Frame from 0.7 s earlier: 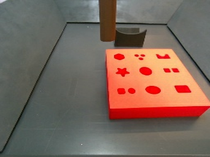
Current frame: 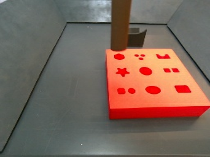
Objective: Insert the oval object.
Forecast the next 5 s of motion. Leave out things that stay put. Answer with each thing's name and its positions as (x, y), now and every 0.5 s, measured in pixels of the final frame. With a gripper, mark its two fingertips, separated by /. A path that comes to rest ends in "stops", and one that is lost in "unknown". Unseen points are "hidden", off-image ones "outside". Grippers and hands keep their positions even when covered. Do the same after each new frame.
brown oval peg: (120, 25) (135, 28) (149, 31) (164, 33) (174, 37) (176, 40) (180, 45) (184, 48) (183, 53) (177, 56) (170, 57)
gripper: outside outside outside outside (196, 5)/(170, 8) (196, 16)/(171, 18) (197, 25)/(172, 26) (203, 26)/(179, 27) (207, 33)/(184, 33) (193, 38)/(171, 37) (190, 37)/(168, 36)

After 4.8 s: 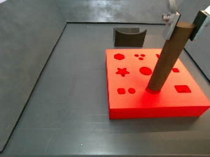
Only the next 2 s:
brown oval peg: (171, 56) (169, 58) (168, 61) (166, 64) (165, 68)
gripper: (189, 37)/(166, 36) (189, 38)/(167, 37) (185, 43)/(164, 42) (182, 48)/(162, 48) (179, 58)/(159, 57)

